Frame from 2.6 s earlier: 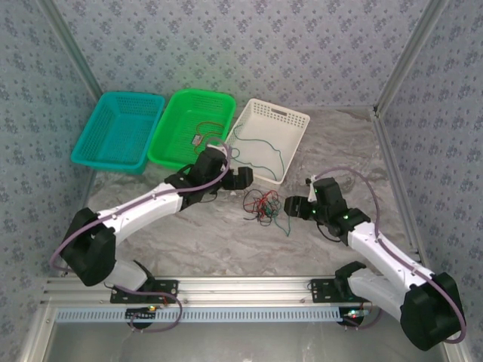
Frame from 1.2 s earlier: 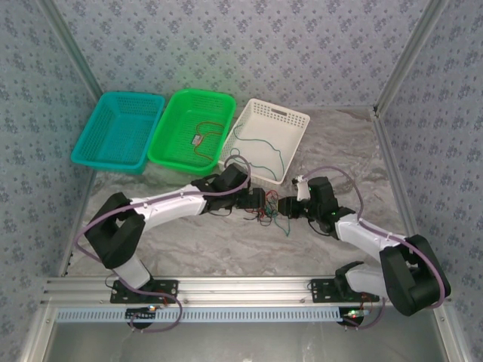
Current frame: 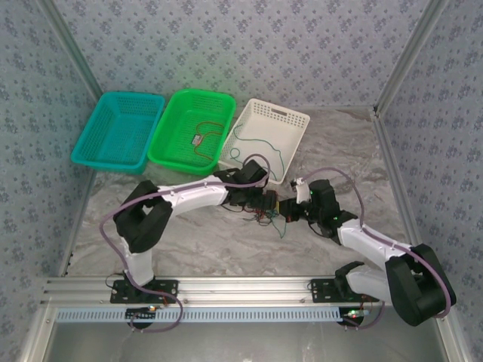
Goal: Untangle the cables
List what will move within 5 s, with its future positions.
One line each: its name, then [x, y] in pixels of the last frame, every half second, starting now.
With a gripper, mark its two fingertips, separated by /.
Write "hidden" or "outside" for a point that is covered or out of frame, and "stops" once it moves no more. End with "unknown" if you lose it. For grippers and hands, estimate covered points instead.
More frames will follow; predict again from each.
green cable: [277, 217] [278, 216] [278, 210] [283, 204] [301, 200] [298, 206] [293, 209] [287, 207] [286, 204] [289, 195] [321, 178]
black cable: [259, 209] [257, 209] [255, 209] [254, 208] [260, 206] [259, 208] [257, 210] [254, 210] [252, 210] [256, 214] [243, 222]
red cable: [261, 205] [260, 205] [258, 205] [255, 206] [253, 207] [254, 209] [253, 211] [253, 212] [256, 213] [261, 217] [253, 219]
red and black cable bundle: [261, 208] [259, 209] [257, 209] [255, 207] [257, 208] [258, 210] [257, 212] [255, 213] [255, 213] [258, 219] [248, 224]
robot's left gripper: [245, 201]/[270, 203] [241, 206]/[266, 207] [242, 206]/[263, 208] [248, 206]/[248, 207] [247, 207]/[248, 207] [240, 208]/[244, 208] [260, 196]/[273, 201] [275, 188]/[282, 193] [279, 186]/[283, 188] [272, 199]/[273, 200] [247, 209]/[247, 209]
robot's right gripper: [277, 204]/[277, 204] [278, 204]/[278, 204] [280, 194]/[280, 194] [287, 190]/[287, 190] [315, 189]/[315, 189] [320, 195]/[320, 195] [298, 198]/[298, 198] [287, 193]/[287, 193] [285, 188]/[285, 188] [296, 178]/[296, 178] [332, 169]/[332, 169]

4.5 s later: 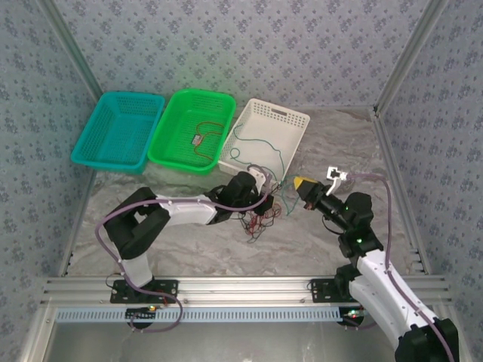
green cable: [289, 195] [321, 178] [305, 178] [277, 153] [266, 139] stops
black cable: [256, 214] [243, 222] [235, 218] [242, 213] stops
red cable: [261, 217] [253, 219] [242, 216] [246, 214] stops
red and black cable bundle: [258, 219] [248, 224] [238, 218] [245, 214] stops
robot's left gripper: [272, 200]/[272, 200] [246, 209]/[246, 209] [231, 195]/[244, 196] [207, 192]/[231, 190] [199, 194]/[223, 190] [199, 196]/[224, 192] [201, 200]/[225, 195] [205, 210]/[228, 204] [219, 204]/[241, 205] [228, 202]/[239, 205] [230, 199]/[237, 203]
robot's right gripper: [296, 178]/[296, 178] [333, 169]/[333, 169] [309, 165]/[309, 165] [282, 137]/[282, 137] [264, 119]/[285, 129] [276, 151]/[299, 158] [267, 181]/[291, 187] [258, 190]/[283, 196] [260, 191]/[285, 197] [262, 190]/[286, 197] [265, 189]/[290, 196]

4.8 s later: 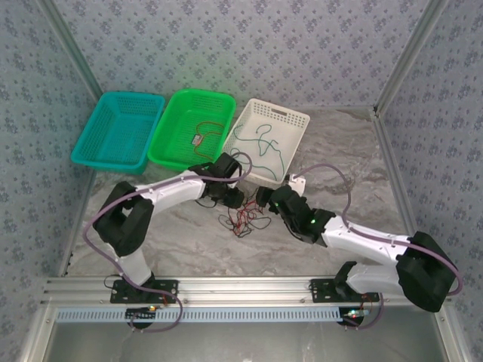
black cable: [242, 213] [242, 213] [242, 212] [246, 207] [249, 201] [250, 198] [249, 195] [242, 191] [238, 185] [236, 183] [222, 165]
red cable: [246, 214] [246, 214] [246, 214] [248, 216] [250, 211] [252, 208] [251, 206] [239, 204] [233, 199] [232, 200] [224, 206]
red and black cable bundle: [245, 214] [245, 214] [245, 214] [249, 215] [252, 211] [253, 209] [253, 208] [244, 206] [240, 201] [238, 199] [229, 197]
robot's left gripper: [230, 199]/[239, 202] [230, 202]/[236, 205] [236, 202]/[236, 202] [243, 195]/[244, 195] [246, 188]/[246, 188] [247, 181]/[247, 181] [245, 177]/[245, 177] [236, 167]/[236, 167] [227, 153]/[227, 153] [230, 155]/[230, 154] [214, 131]/[214, 131]
robot's right gripper: [264, 190]/[288, 196] [266, 189]/[290, 196] [265, 190]/[290, 197] [253, 194]/[276, 195] [242, 201]/[257, 196] [239, 196]/[246, 192] [245, 193]/[248, 192] [251, 196]/[254, 195] [246, 201]/[257, 198] [219, 182]/[243, 172] [225, 184]/[236, 181]

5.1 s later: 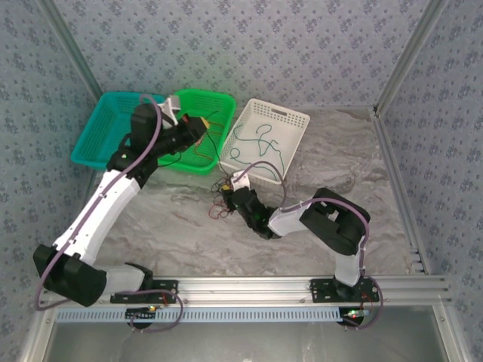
black cable: [219, 160] [192, 144] [153, 131] [98, 106] [108, 109] [117, 112] [122, 131] [126, 145] [132, 145] stops
red cable: [222, 207] [248, 210] [256, 211] stops
red and black cable bundle: [227, 196] [241, 197] [250, 198] stops
robot's left gripper: [207, 125]/[208, 125] [162, 107]/[163, 107] [104, 90]/[105, 90] [77, 71]/[77, 71] [85, 68]/[86, 67] [84, 72]/[84, 72] [90, 84]/[91, 84] [99, 131]/[116, 115] [106, 133]/[125, 114] [146, 141]/[166, 124] [184, 167]/[206, 157]
robot's right gripper: [227, 186]/[237, 183] [239, 197]/[250, 194] [249, 199]/[260, 198] [238, 192]/[264, 187] [245, 175]/[273, 172] [254, 178]/[282, 178] [255, 178]/[283, 179] [258, 178]/[286, 179] [260, 177]/[288, 179] [268, 185]/[295, 189] [272, 193]/[296, 196]

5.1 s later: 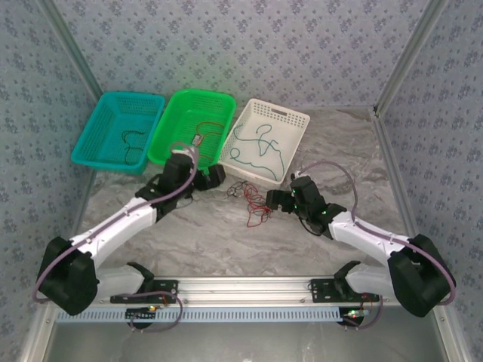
robot's left gripper: [198, 176]/[221, 170] [224, 213]/[244, 217] [240, 222]/[257, 227] [242, 225]/[251, 228] [250, 219]/[250, 220] [242, 207]/[253, 210] [240, 215]/[256, 220] [249, 219]/[250, 219] [252, 210]/[253, 210] [253, 215]/[253, 215] [252, 215]/[252, 216]
robot's right gripper: [271, 195]/[295, 197] [273, 196]/[297, 199] [272, 195]/[297, 200] [273, 196]/[298, 201] [273, 196]/[298, 200] [279, 190]/[303, 196] [281, 192]/[304, 199] [282, 192]/[305, 200] [261, 201]/[281, 199] [260, 196]/[276, 197] [261, 201]/[274, 203]

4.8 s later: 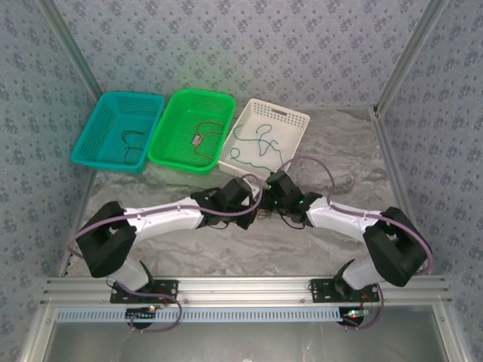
red cable: [258, 207] [253, 204] [231, 191] [236, 185] [237, 182] [229, 158] [212, 139] [202, 140] [201, 146] stops
red and black cable bundle: [256, 201] [254, 202] [234, 200] [239, 199] [241, 203] [241, 208] [247, 210] [253, 210] stops
robot's left gripper: [253, 215]/[253, 215] [245, 208]/[245, 208] [221, 186]/[221, 186] [228, 182]/[228, 182] [231, 183]/[231, 182] [225, 163]/[225, 163] [206, 145]/[206, 145] [192, 138]/[193, 138] [181, 134]/[195, 128] [181, 137]/[205, 129] [206, 149]/[230, 151]
robot's right gripper: [257, 197]/[273, 199] [270, 203]/[273, 204] [278, 208]/[281, 208] [238, 200]/[260, 190] [236, 187]/[249, 182] [245, 197]/[246, 197] [258, 202]/[259, 202] [264, 199]/[265, 199] [265, 198]/[266, 198] [263, 197]/[264, 197] [256, 193]/[257, 192]

